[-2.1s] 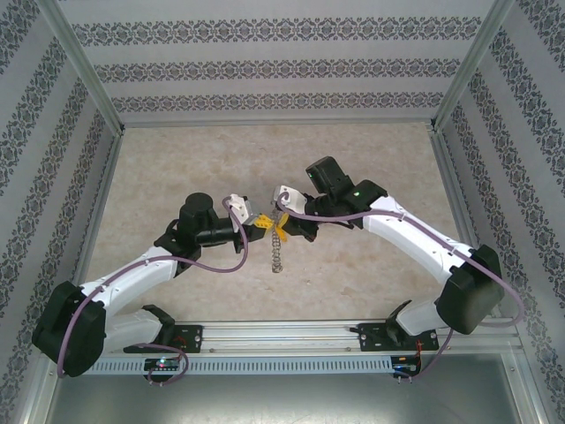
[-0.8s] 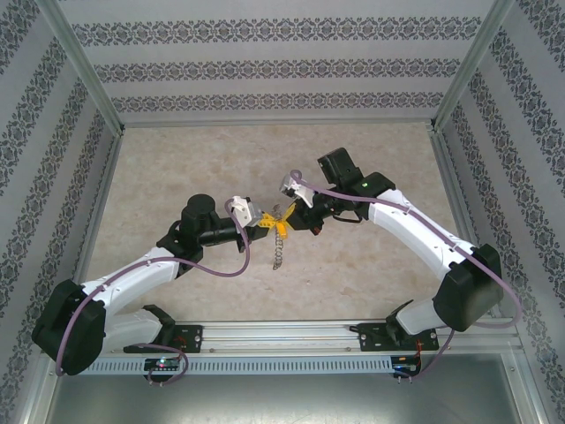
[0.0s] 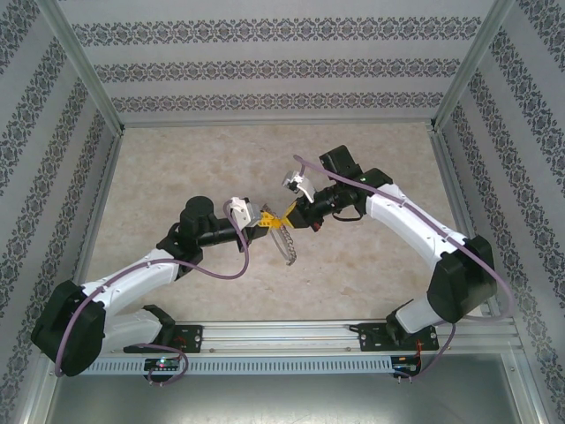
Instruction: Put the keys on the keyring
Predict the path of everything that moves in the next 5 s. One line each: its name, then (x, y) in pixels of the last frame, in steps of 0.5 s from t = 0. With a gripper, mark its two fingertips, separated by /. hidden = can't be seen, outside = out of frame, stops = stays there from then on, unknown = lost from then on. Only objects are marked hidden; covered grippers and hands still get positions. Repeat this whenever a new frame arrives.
key with yellow tag: (279, 225) (280, 224) (282, 226) (285, 227) (287, 226) (289, 228) (291, 230) (293, 231) (294, 230) (293, 229) (298, 230)
key with red tag: (290, 261) (290, 261) (283, 262) (275, 262) (271, 262) (277, 265) (278, 265) (279, 266) stops
robot's left gripper: (275, 221)/(276, 221) (276, 219)/(276, 220) (276, 218)/(276, 218) (277, 219)/(277, 219) (280, 219)/(280, 219) (281, 220)/(282, 221) (283, 221)/(283, 222) (285, 222)/(285, 223) stops
robot's right gripper: (284, 221)/(284, 221) (284, 221)/(285, 219) (294, 221)/(295, 215) (294, 220)/(294, 216) (291, 217)/(292, 212) (290, 221)/(290, 213) (290, 222)/(290, 219) (294, 223)/(294, 217) (296, 222)/(296, 218) (291, 225)/(291, 225) (299, 223)/(299, 218)

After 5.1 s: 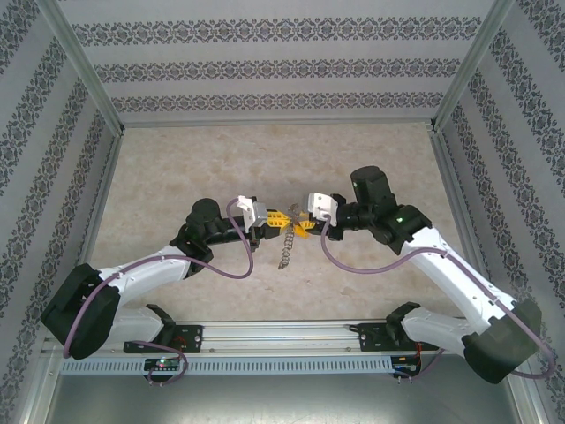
metal keyring plate with small rings: (290, 234) (290, 235) (291, 234) (291, 234) (295, 238) (300, 230) (305, 222) (306, 219) (303, 218) stops
key with red tag: (283, 264) (282, 265) (284, 263) (283, 263) (292, 268) (305, 262) (318, 256) (318, 253) (312, 251) stops
robot's left gripper: (289, 221)/(290, 222) (290, 221)/(290, 222) (292, 221)/(292, 221) (293, 220)/(293, 221) (291, 210)/(295, 223) (279, 201)/(284, 214) (294, 207)/(300, 219) (299, 211)/(305, 218) (302, 224)/(306, 226) (298, 224)/(299, 224) (294, 225)/(295, 225)
robot's right gripper: (300, 224)/(301, 217) (298, 226)/(298, 218) (297, 224)/(298, 217) (297, 222)/(297, 222) (300, 224)/(300, 224) (310, 209)/(310, 209) (313, 216)/(313, 216) (311, 214)/(311, 214) (307, 208)/(307, 208) (304, 214)/(304, 214) (303, 214)/(303, 214)

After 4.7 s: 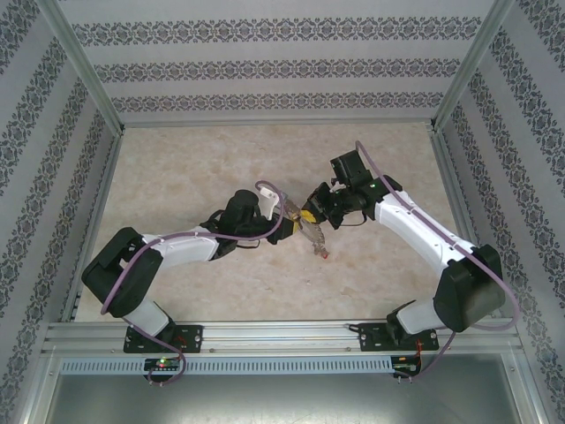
metal keyring plate with small rings: (303, 221) (300, 221) (298, 221) (295, 221) (294, 221) (292, 222) (293, 225) (292, 234) (291, 237) (290, 239) (289, 233)
key with yellow tag: (299, 222) (295, 221) (293, 221) (291, 220) (290, 219) (290, 219) (290, 223) (290, 230) (289, 231) (289, 231) (288, 225)
key with red tag: (323, 254) (310, 252) (308, 254) (306, 253) (304, 253) (303, 253) (301, 256) (294, 267) (290, 271) (288, 273) (285, 267)
robot's left gripper: (296, 225)/(296, 225) (286, 226)/(293, 231) (279, 211)/(286, 226) (290, 216)/(294, 227) (291, 211)/(295, 220) (291, 211)/(293, 214) (291, 216)/(292, 216) (290, 227)/(290, 228) (290, 231)/(290, 232) (289, 230)/(289, 231) (285, 218)/(286, 223)
robot's right gripper: (303, 214)/(304, 214) (302, 213)/(302, 213) (300, 213)/(300, 213) (295, 212)/(296, 212) (293, 212)/(294, 212) (290, 211)/(290, 212) (293, 208)/(297, 214) (309, 212)/(313, 208) (294, 232)/(293, 223) (294, 231)/(294, 231) (288, 223)/(288, 222)

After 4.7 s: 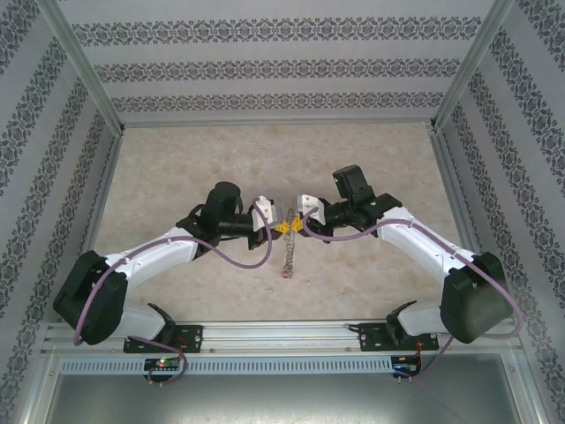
metal keyring plate with small rings: (290, 239) (288, 228) (287, 218) (287, 215) (283, 219) (278, 223) (280, 227) (281, 231) (279, 235) (280, 230) (285, 214)
key with yellow tag: (289, 231) (288, 221) (287, 212) (285, 210) (283, 212) (280, 215) (280, 219) (280, 223) (279, 227) (278, 223) (281, 213)
key with red tag: (287, 274) (283, 263) (281, 253) (281, 250) (272, 253) (262, 255) (274, 262) (282, 269) (278, 273) (281, 267) (293, 250)
robot's left gripper: (289, 229)/(289, 229) (285, 216)/(287, 221) (285, 207)/(286, 212) (284, 208)/(285, 214) (265, 199)/(268, 211) (276, 204)/(278, 213) (278, 212)/(278, 212) (278, 224)/(278, 224) (277, 227)/(277, 228) (278, 222)/(278, 227) (280, 213)/(280, 218)
robot's right gripper: (292, 229)/(292, 229) (288, 219)/(288, 219) (289, 210)/(289, 210) (288, 205)/(288, 205) (287, 208)/(287, 208) (282, 212)/(282, 212) (281, 213)/(281, 213) (283, 228)/(283, 218) (280, 230)/(280, 225) (282, 221)/(282, 221) (280, 207)/(280, 207)

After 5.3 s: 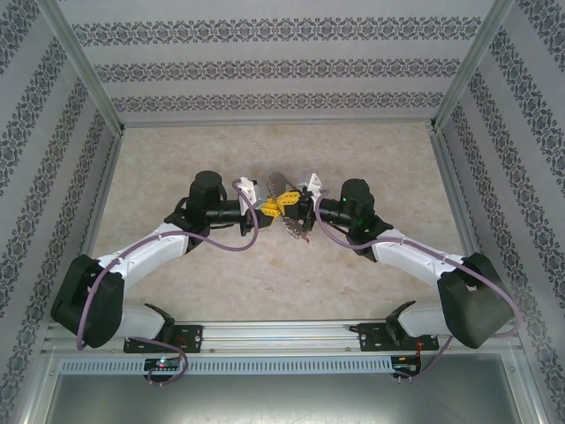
metal keyring plate with small rings: (288, 205) (276, 206) (276, 216) (275, 217) (269, 222) (269, 228) (272, 234) (274, 229) (278, 219) (282, 208) (273, 207)
key with yellow tag: (282, 208) (276, 204) (275, 207) (274, 210) (268, 215) (269, 222) (271, 227) (273, 223) (276, 214) (280, 204) (274, 203)
key with red tag: (305, 238) (289, 243) (277, 253) (276, 256) (269, 261) (272, 266) (266, 271) (277, 267) (287, 255) (308, 241) (286, 241)
robot's left gripper: (280, 209)/(281, 214) (272, 207)/(274, 217) (262, 200)/(266, 211) (267, 203)/(269, 213) (268, 213)/(268, 213) (269, 222)/(269, 223) (272, 229)/(272, 229) (273, 222)/(274, 226) (276, 210)/(277, 215) (276, 215)/(277, 223) (279, 216)/(281, 226)
robot's right gripper: (277, 201)/(277, 201) (275, 198)/(275, 198) (274, 201)/(274, 201) (271, 204)/(271, 203) (268, 210)/(269, 209) (278, 230)/(278, 219) (275, 228)/(274, 220) (274, 219)/(274, 219) (276, 205)/(276, 205) (277, 196)/(277, 196) (271, 192)/(271, 192)

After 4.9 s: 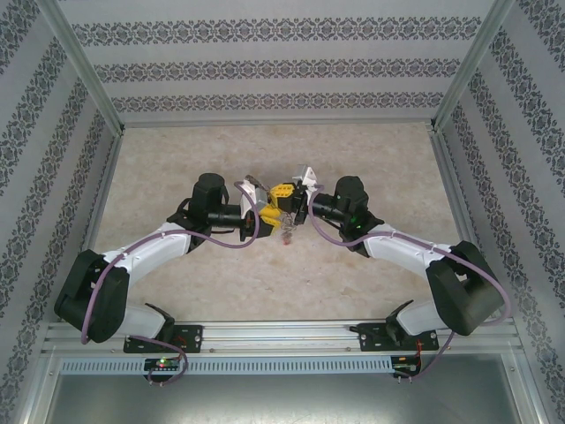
metal keyring plate with small rings: (272, 205) (275, 216) (263, 230) (255, 232) (280, 225) (293, 226) stops
key with yellow tag: (274, 201) (276, 209) (263, 222) (258, 217) (282, 216) (298, 221) stops
key with red tag: (287, 238) (282, 252) (262, 262) (243, 268) (275, 256) (282, 259) stops
robot's left gripper: (280, 215)/(281, 224) (261, 214)/(264, 225) (199, 193)/(216, 199) (171, 197)/(197, 197) (170, 204)/(201, 203) (172, 207)/(202, 206) (171, 198)/(202, 201) (178, 209)/(207, 214) (173, 201)/(202, 204) stops
robot's right gripper: (271, 192)/(271, 192) (278, 205)/(278, 205) (258, 222)/(258, 222) (260, 219)/(260, 219) (291, 212)/(293, 211) (304, 221)/(312, 216) (333, 172)/(363, 161) (362, 199)/(393, 197) (367, 194)/(397, 194) stops

